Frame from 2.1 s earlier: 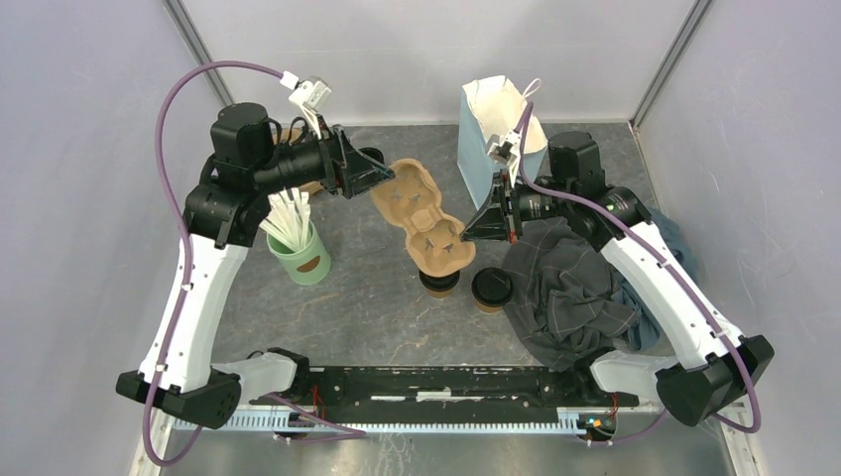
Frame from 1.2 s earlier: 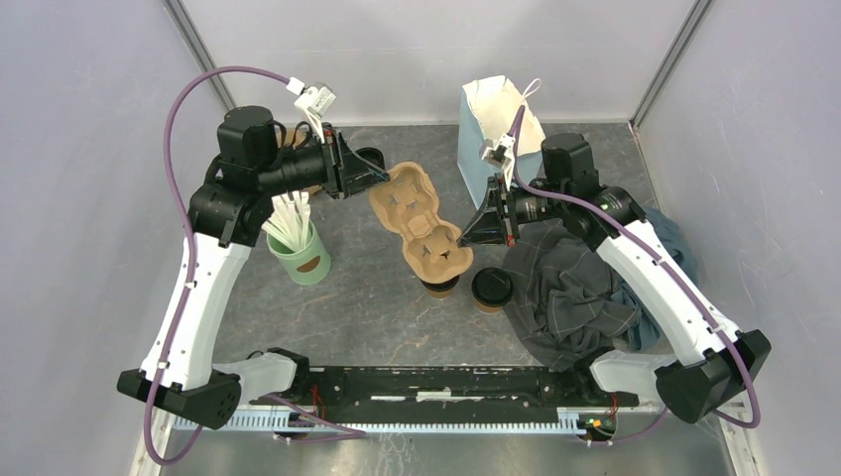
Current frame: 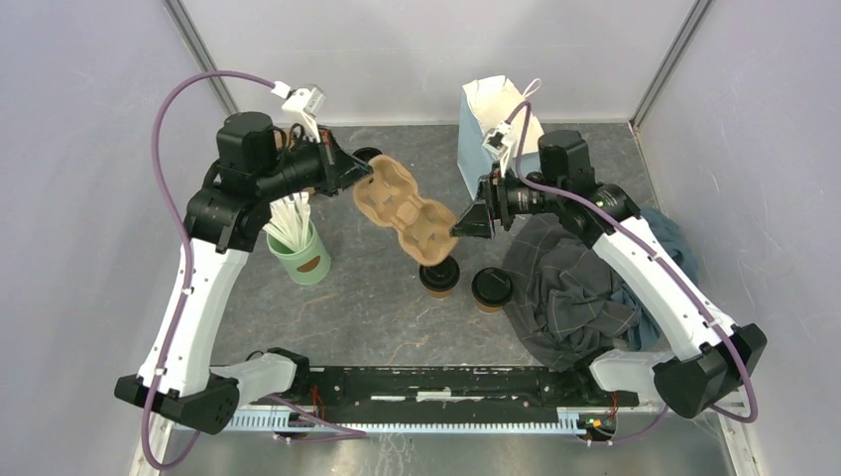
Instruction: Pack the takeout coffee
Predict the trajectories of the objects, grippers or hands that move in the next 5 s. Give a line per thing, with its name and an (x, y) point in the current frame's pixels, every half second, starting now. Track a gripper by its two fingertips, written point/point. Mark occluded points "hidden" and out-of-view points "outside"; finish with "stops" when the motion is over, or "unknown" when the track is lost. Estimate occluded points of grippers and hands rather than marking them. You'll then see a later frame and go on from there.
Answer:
brown pulp cup carrier: (406, 210) (399, 183) (401, 168) (406, 164) (409, 164) (433, 138) (492, 66) (572, 27) (538, 87) (501, 142) (495, 136)
light blue paper bag: (501, 150) (501, 150) (501, 150) (501, 150) (501, 150) (501, 150) (501, 150) (498, 151) (483, 160) (463, 174) (436, 199)
robot's left gripper: (371, 167)/(371, 167) (353, 148)/(353, 148) (356, 140)/(356, 140) (358, 139)/(358, 139) (361, 142)/(361, 142) (360, 142)/(360, 142) (348, 149)/(373, 140) (363, 166)/(389, 156) (368, 178)/(395, 170) (352, 170)/(382, 160) (352, 170)/(380, 159)
robot's right gripper: (451, 230)/(461, 217) (451, 205)/(461, 209) (448, 193)/(450, 199) (455, 184)/(453, 187) (461, 180)/(458, 184) (464, 179)/(464, 179) (509, 124)/(509, 124) (619, 39)/(619, 39) (571, 118)/(571, 118) (525, 144)/(525, 144) (508, 147)/(508, 147)

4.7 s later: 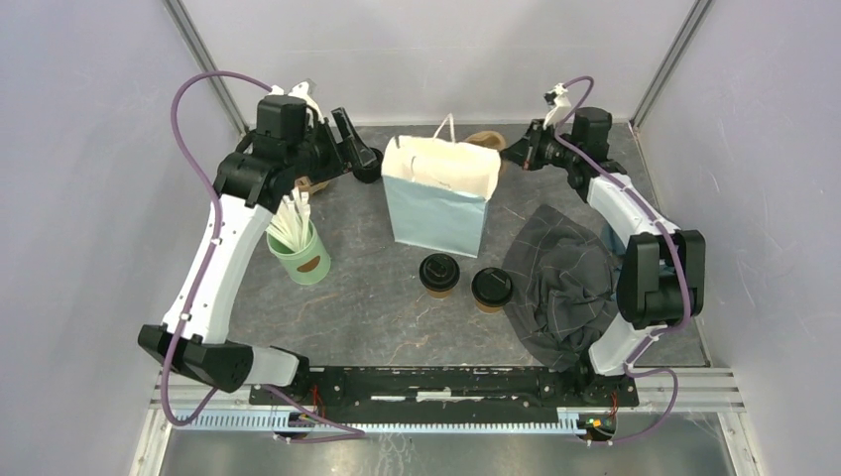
brown pulp cup carrier: (474, 151) (517, 126) (553, 116) (500, 134) (466, 168) (459, 172) (449, 169) (459, 161) (457, 166) (444, 175) (434, 178)
light blue paper bag: (440, 195) (434, 201) (434, 201) (432, 200) (423, 193) (423, 191) (421, 187) (423, 182) (428, 183) stops
robot's left gripper: (343, 167)/(373, 155) (359, 171)/(381, 162) (377, 166)/(383, 164) (378, 163)/(378, 163) (368, 171)/(368, 171) (377, 172)/(377, 172) (377, 171)/(377, 171) (377, 176)/(377, 176) (378, 177)/(378, 177) (383, 178)/(383, 178) (387, 183)/(387, 183)
robot's right gripper: (501, 153)/(501, 153) (555, 114)/(555, 114) (600, 118)/(600, 118) (548, 141)/(548, 141) (514, 166)/(514, 166) (507, 163)/(507, 163) (497, 159)/(497, 159) (507, 156)/(507, 156) (504, 161)/(504, 161) (486, 167)/(486, 167) (466, 167)/(466, 167)

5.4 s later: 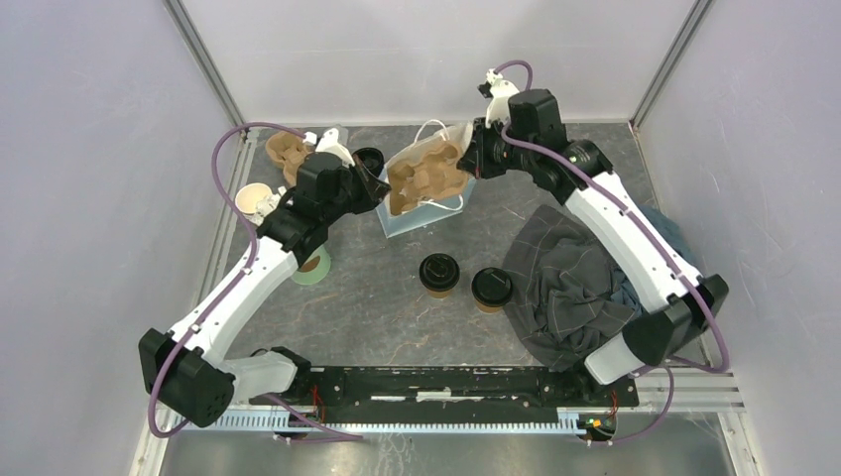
light blue paper bag: (427, 181) (429, 184) (437, 186) (451, 189) (451, 188) (450, 189) (448, 188) (446, 185) (445, 184) (447, 157) (447, 170)
robot's left gripper: (389, 186)/(389, 186) (396, 182)/(396, 182) (406, 180)/(406, 180) (405, 175)/(410, 174) (386, 165)/(409, 160) (396, 175)/(408, 171) (397, 176)/(407, 173) (391, 178)/(409, 173) (396, 175)/(400, 175) (398, 143)/(398, 143) (385, 157)/(405, 152)
robot's right gripper: (458, 164)/(458, 164) (465, 148)/(465, 148) (472, 169)/(472, 169) (474, 159)/(474, 159) (479, 162)/(479, 162) (474, 167)/(474, 167) (472, 168)/(472, 168) (488, 140)/(518, 138) (485, 154)/(504, 150) (497, 137)/(497, 137) (501, 165)/(522, 163)

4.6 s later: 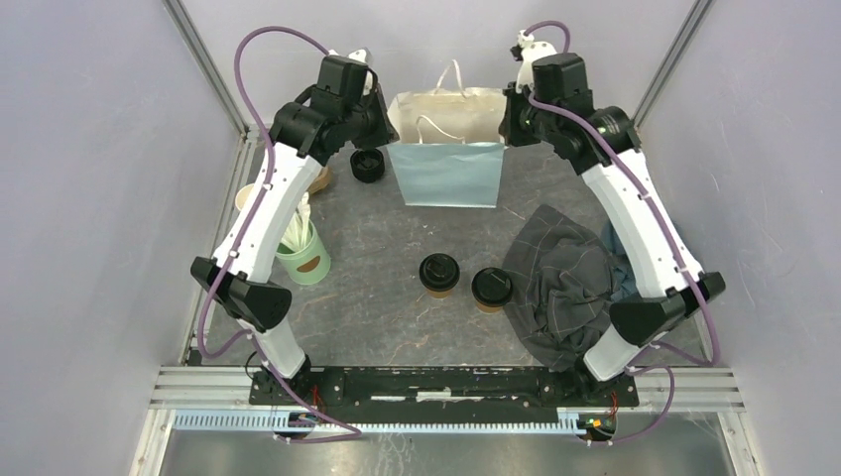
light blue paper bag: (448, 147) (447, 179) (445, 177) (449, 171) (465, 187) stops
robot's left gripper: (396, 136)/(396, 136) (380, 170)/(408, 164) (382, 168)/(400, 164) (397, 144)/(397, 144) (370, 155)/(402, 147) (358, 164)/(391, 156) (378, 171)/(407, 165) stops
robot's right gripper: (503, 128)/(503, 128) (499, 170)/(529, 166) (489, 158)/(516, 154) (498, 145)/(498, 145) (504, 157)/(541, 150) (492, 260)/(523, 241) (439, 285)/(465, 259) (431, 280)/(459, 255) (429, 279)/(452, 257) stops

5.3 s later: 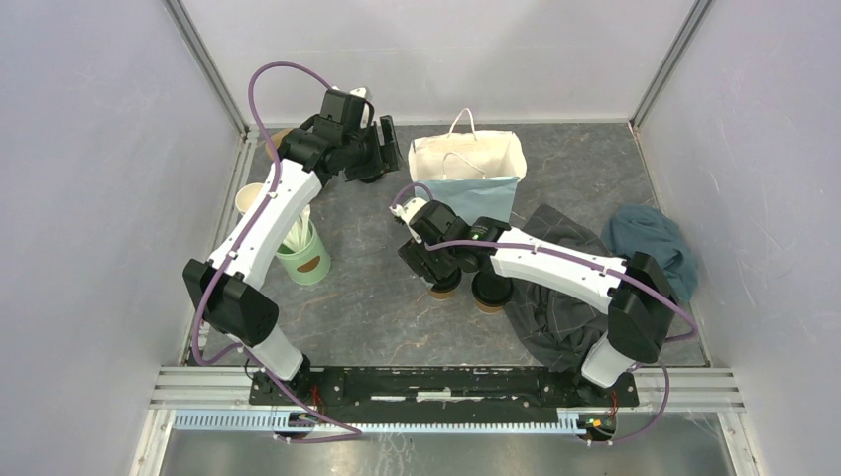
brown pulp cup carrier: hidden hidden hidden hidden hidden hidden hidden hidden (415, 217) (410, 218) (403, 228)
light blue paper bag: (465, 187) (465, 187) (465, 187) (465, 187) (463, 187) (447, 187) (432, 187) (422, 200) (415, 218) (413, 226) (407, 234)
brown coffee cup with black lid: (442, 276) (443, 275) (443, 272) (442, 267) (444, 256) (465, 214) (486, 173) (474, 189) (451, 224) hidden hidden
robot's left gripper: (373, 172)/(403, 165) (373, 172)/(403, 165) (374, 172)/(403, 165) (374, 172)/(403, 165) (380, 164)/(410, 157) (410, 166)/(420, 164) (388, 170)/(388, 170) (364, 194)/(364, 194) (361, 211)/(361, 211) (361, 218)/(361, 218) (358, 233)/(358, 233)
robot's right gripper: (424, 274)/(447, 251) (427, 274)/(451, 251) (430, 279)/(453, 257) (431, 278)/(451, 258) (436, 263)/(457, 241) (468, 199)/(499, 175) (494, 173)/(528, 145) (471, 210)/(491, 174) (462, 249)/(467, 209) (441, 254)/(441, 217) (433, 245)/(430, 211)

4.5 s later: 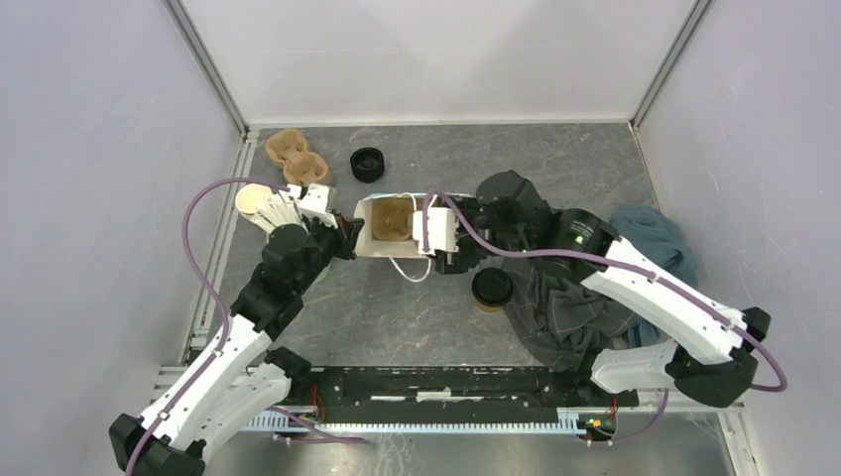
brown coffee cup with black lid: hidden hidden (443, 246) (432, 242) (423, 228) (431, 202) hidden hidden hidden hidden hidden
robot's left gripper: (362, 219)/(362, 219) (358, 234)/(358, 234) (355, 236)/(355, 236) (365, 222)/(365, 222) (364, 226)/(364, 226) (364, 225)/(364, 225) (363, 225)/(363, 225) (360, 229)/(360, 229) (356, 229)/(356, 229) (350, 237)/(350, 237) (347, 237)/(347, 237)
robot's right gripper: (440, 253)/(440, 216) (433, 245)/(430, 210) (445, 255)/(451, 218) (451, 273)/(459, 235) (438, 232)/(452, 197) (431, 222)/(441, 186) (418, 247)/(419, 208) (399, 239)/(391, 206) (404, 253)/(391, 223) (415, 247)/(402, 220) (422, 238)/(411, 210)

